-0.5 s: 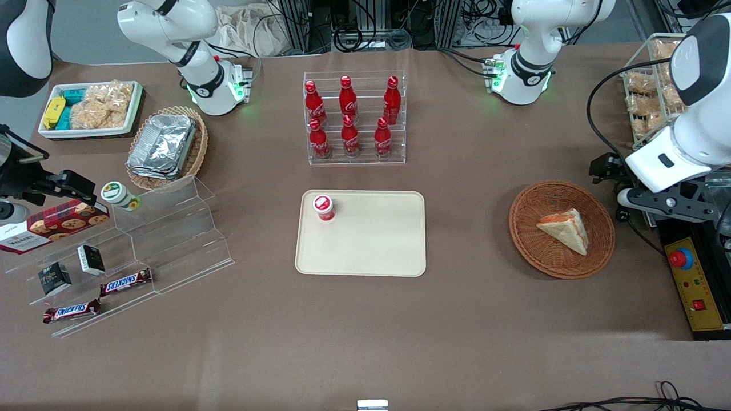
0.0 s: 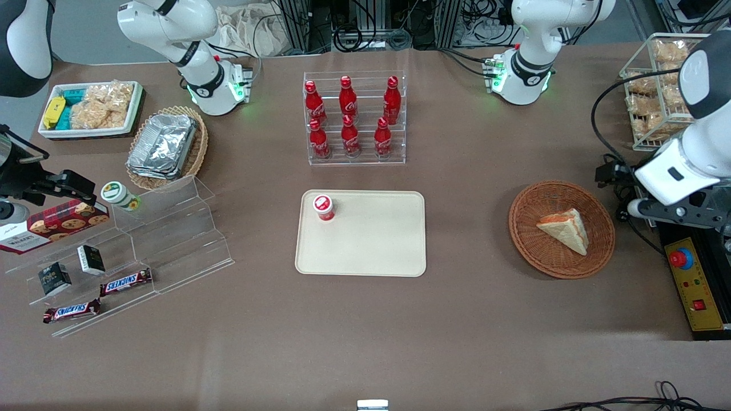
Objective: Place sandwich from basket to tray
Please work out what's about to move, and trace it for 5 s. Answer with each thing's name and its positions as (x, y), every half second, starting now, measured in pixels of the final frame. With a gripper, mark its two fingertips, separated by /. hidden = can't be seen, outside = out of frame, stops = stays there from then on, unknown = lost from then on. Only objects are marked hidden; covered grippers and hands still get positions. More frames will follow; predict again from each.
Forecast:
triangular sandwich: (565, 231) (565, 231) (565, 231) (567, 231) (568, 233) (569, 234) (541, 225) (442, 227) (401, 233) (400, 237) hidden
gripper: (598, 188)/(643, 195) (588, 225)/(620, 207) (578, 234)/(598, 211) (573, 238)/(588, 214) (562, 239)/(571, 223) (570, 234)/(575, 228) (549, 220)/(557, 217) (440, 213)/(448, 213) (397, 228)/(404, 228) (394, 233)/(406, 233) (391, 243)/(422, 243)

